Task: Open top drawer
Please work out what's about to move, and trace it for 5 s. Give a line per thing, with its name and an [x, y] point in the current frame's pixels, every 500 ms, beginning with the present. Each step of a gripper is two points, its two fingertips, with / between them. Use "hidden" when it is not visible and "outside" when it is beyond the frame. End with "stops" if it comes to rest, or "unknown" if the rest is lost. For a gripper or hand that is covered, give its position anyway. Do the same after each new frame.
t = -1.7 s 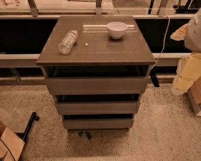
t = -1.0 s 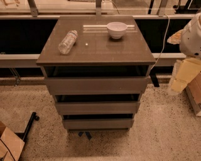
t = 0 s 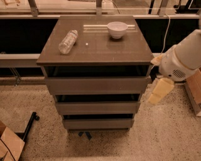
robot gripper: [151, 62]/[149, 105] [141, 65]/[137, 103] [138, 69]/[133, 103] [138, 70]/[130, 103] [135, 67]/[126, 97] [133, 70]/[124, 97] [131, 71]/[122, 96] [128, 70]/[119, 93] [126, 72]/[119, 89] [123, 76]/[119, 86] [122, 78]/[119, 86]

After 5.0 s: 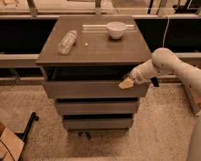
grey top drawer: [96, 82] [96, 82] [96, 83] [96, 86] [96, 87] [96, 88] [97, 89] [97, 91] [97, 93] stops
robot gripper: [122, 78]/[119, 86] [124, 76]/[117, 91] [126, 79]/[119, 95] [127, 84]/[123, 95] [126, 86]/[124, 94] [126, 87]/[123, 98] [130, 87]/[124, 106] [133, 91]/[126, 112] [133, 97]/[128, 110] [132, 99]/[129, 108] [131, 99]/[128, 110]

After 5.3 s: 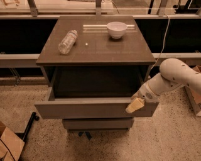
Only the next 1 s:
grey top drawer: [96, 94] [97, 96] [97, 99]
robot gripper: [131, 98]/[127, 111] [136, 102]/[131, 120] [141, 105]/[134, 129]

